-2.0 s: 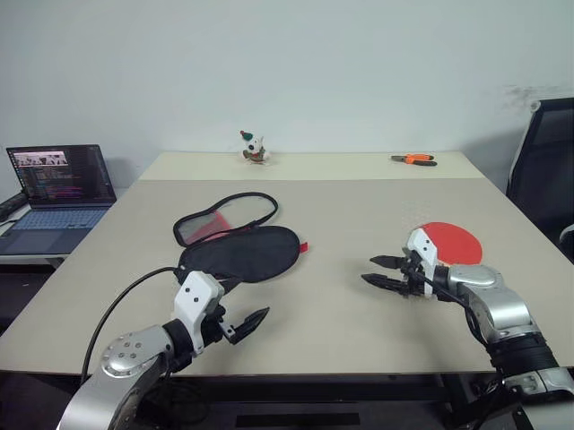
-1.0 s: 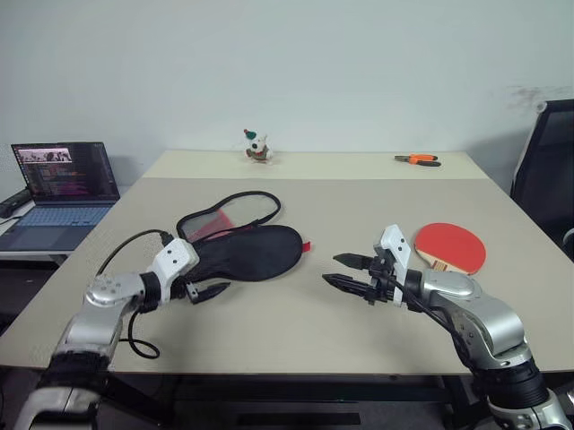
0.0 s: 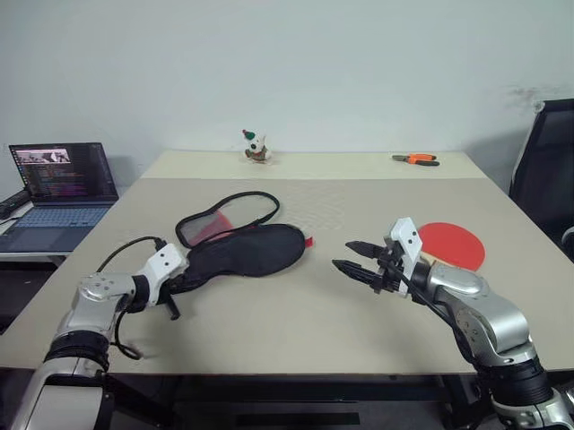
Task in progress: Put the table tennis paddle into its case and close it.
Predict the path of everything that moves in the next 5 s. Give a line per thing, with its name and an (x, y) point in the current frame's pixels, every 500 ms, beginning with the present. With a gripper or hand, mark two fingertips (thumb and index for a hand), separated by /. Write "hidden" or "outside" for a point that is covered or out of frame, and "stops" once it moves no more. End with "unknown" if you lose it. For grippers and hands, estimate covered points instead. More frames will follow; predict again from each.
red and black paddle case: (239, 240) (272, 235) (286, 235) (297, 236) (308, 237) (311, 242) (317, 247) (321, 253) stops
left gripper: (200, 279)/(203, 283) (270, 268)/(274, 272) (265, 261)/(273, 269) (242, 253)/(257, 266) (220, 245)/(241, 263) (224, 245)/(245, 264) (230, 246)/(251, 266) (237, 249)/(256, 270) (243, 247)/(261, 270) (248, 246)/(265, 271) (256, 240)/(272, 267)
right gripper: (345, 244)/(332, 261) (365, 266)/(358, 290) (352, 266)/(344, 288) (336, 265)/(327, 285) (319, 264)/(310, 282) (330, 269)/(323, 281) (347, 274)/(343, 281) (360, 279)/(357, 283) (369, 275)/(367, 279) (406, 226)/(383, 254) (420, 222)/(405, 254)

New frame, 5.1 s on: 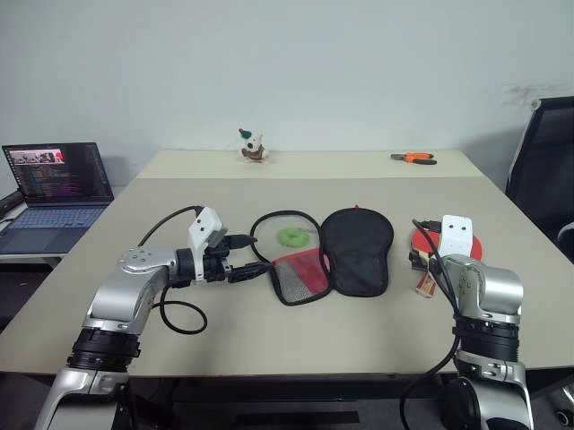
red table tennis paddle: (448, 253) (446, 253) (442, 251) (434, 235) (414, 202) (365, 225) (360, 236) (360, 239) stops
right gripper: (422, 224)/(410, 255) (423, 243)/(427, 263) (426, 260)/(443, 266) (432, 251)/(444, 253) (415, 225)/(427, 227) (366, 248)/(377, 248) (360, 257)/(372, 258) (357, 259)/(374, 260) (346, 254)/(378, 257) (342, 251)/(377, 256) (342, 250)/(378, 255)

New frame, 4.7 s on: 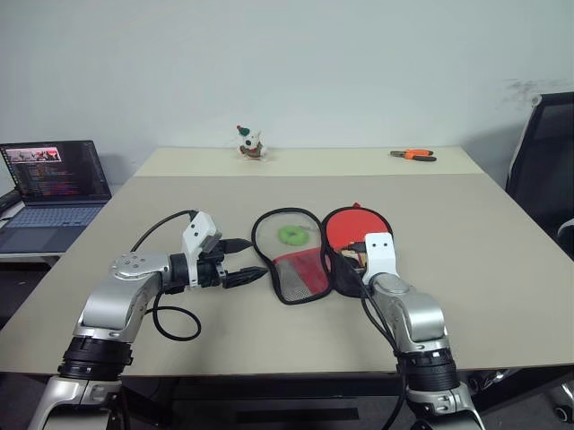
red and black paddle case: (323, 254) (323, 254) (323, 254) (325, 254) (336, 249) (353, 245) (357, 249) (357, 249) (352, 249) (341, 249) (323, 268)
red table tennis paddle: (359, 242) (359, 243) (359, 243) (359, 243) (359, 243) (359, 243) (359, 243) (359, 243) (353, 243) (342, 245) (323, 261)
green ring zipper pull: (292, 236) (292, 236) (292, 236) (292, 236) (295, 236) (296, 235) (294, 235) (294, 235) (290, 235) (283, 236) (272, 241)
left gripper: (254, 243)/(269, 269) (254, 243)/(269, 269) (240, 255)/(249, 267) (255, 257)/(260, 263) (290, 240)/(293, 244) (340, 213)/(342, 217) (314, 226)/(315, 230) (276, 238)/(277, 241) (270, 237)/(271, 241) (267, 250)/(268, 253) (266, 279)/(267, 283)
right gripper: (343, 252)/(378, 257) (341, 248)/(378, 254) (370, 224)/(358, 249) (385, 224)/(366, 256) (398, 227)/(381, 262) (412, 227)/(394, 258) (405, 237)/(383, 256) (397, 235)/(372, 259) (377, 246)/(364, 261) (354, 260)/(351, 265) (334, 280)/(331, 285)

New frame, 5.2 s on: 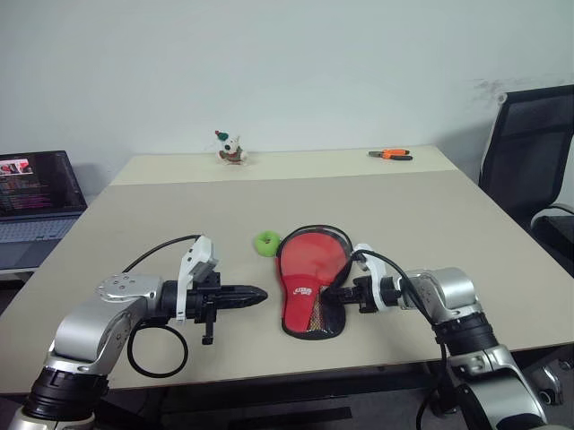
red and black paddle case: (314, 280) (325, 296) (327, 300) stops
red table tennis paddle: (314, 271) (324, 284) (326, 288) stops
green ring zipper pull: (267, 244) (274, 247) (277, 248) (277, 248) (277, 248) (283, 247) (282, 246) (282, 245) (282, 242) (283, 226) (297, 229)
left gripper: (267, 293)/(267, 297) (266, 305)/(266, 308) (267, 305)/(267, 309) (267, 304)/(267, 307) (265, 300)/(266, 304) (250, 249)/(269, 263) (261, 238)/(281, 252) (272, 246)/(281, 254) (274, 247)/(279, 252) (275, 228)/(279, 232) (291, 228)/(293, 233)
right gripper: (325, 292)/(322, 297) (337, 308)/(335, 314) (341, 313)/(339, 317) (343, 315)/(342, 321) (370, 279)/(343, 309) (343, 275)/(320, 298) (335, 278)/(312, 301) (336, 279)/(313, 302) (331, 277)/(309, 299) (336, 284)/(315, 307) (333, 288)/(311, 312)

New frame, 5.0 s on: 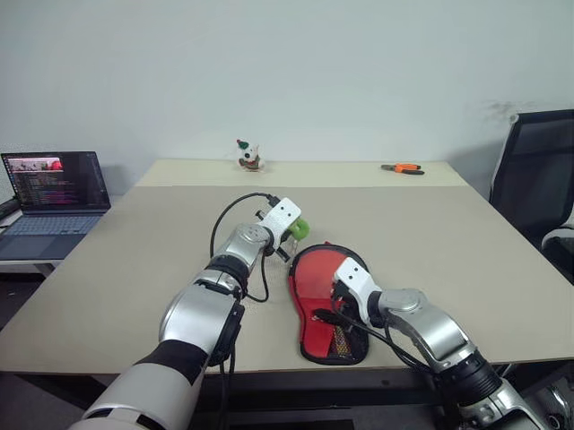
red and black paddle case: (330, 303) (330, 304) (336, 308) (340, 310) (341, 310) (341, 310) (340, 310) (335, 310) (328, 309) (325, 308) (332, 305)
red table tennis paddle: (328, 291) (328, 293) (335, 297) (338, 297) (340, 297) (340, 297) (339, 297) (334, 297) (327, 296) (323, 296) (331, 292)
green ring zipper pull: (297, 229) (292, 233) (315, 228) (332, 219) (349, 222) (360, 233) (364, 252) (353, 263) (334, 261) (328, 261) (337, 257)
white handheld controller: hidden (14, 180) (48, 168) (74, 159) (88, 172) (85, 199) (68, 213) (51, 207) hidden hidden hidden
left gripper: (291, 228)/(293, 233) (288, 231)/(291, 236) (310, 226)/(313, 230) (327, 219)/(330, 223) (344, 222)/(347, 226) (356, 231)/(359, 236) (365, 234)/(366, 252) (360, 216)/(367, 252) (327, 200)/(348, 230) (291, 189)/(316, 205) (275, 217)/(291, 240)
right gripper: (333, 288)/(311, 312) (333, 289)/(311, 313) (339, 301)/(317, 323) (342, 305)/(320, 326) (343, 306)/(322, 327) (342, 306)/(321, 327) (340, 306)/(319, 327) (337, 304)/(315, 326) (331, 301)/(310, 324) (327, 295)/(305, 320) (330, 281)/(312, 309)
human hand: outside (30, 160)/(24, 164) (66, 145)/(63, 147) (85, 139)/(92, 144) (97, 160)/(113, 166) (96, 189)/(116, 195) (78, 201)/(105, 208) (58, 192)/(91, 202) outside outside outside

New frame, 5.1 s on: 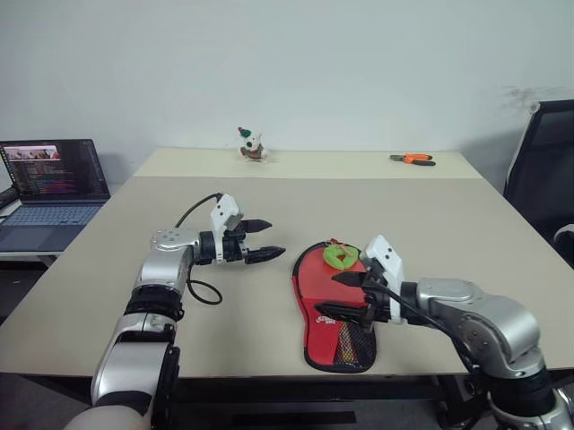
red and black paddle case: (335, 305) (335, 305) (335, 305) (335, 305) (335, 305) (336, 305) (338, 305) (340, 305) (344, 305) stops
red table tennis paddle: (333, 291) (333, 291) (333, 291) (333, 291) (333, 291) (334, 291) (336, 291) (338, 291) (343, 292) stops
green ring zipper pull: (340, 256) (338, 256) (337, 255) (336, 254) (335, 250) (345, 243) (356, 236) (375, 235) (403, 250) (417, 292) (415, 328)
left gripper: (273, 225)/(286, 250) (299, 258)/(310, 289) (307, 259)/(319, 287) (311, 260)/(324, 287) (315, 260)/(328, 288) (316, 261)/(330, 289) (318, 261)/(332, 290) (321, 262)/(336, 290) (326, 263)/(342, 291) (331, 264)/(347, 291) (333, 263)/(349, 291)
right gripper: (331, 278)/(314, 306) (359, 277)/(342, 304) (353, 266)/(337, 288) (344, 256)/(332, 274) (335, 252)/(330, 257) (347, 241)/(342, 247) (358, 231)/(354, 236) (377, 228)/(373, 233) (407, 247)/(403, 251) (424, 294)/(420, 299) (422, 331)/(418, 338)

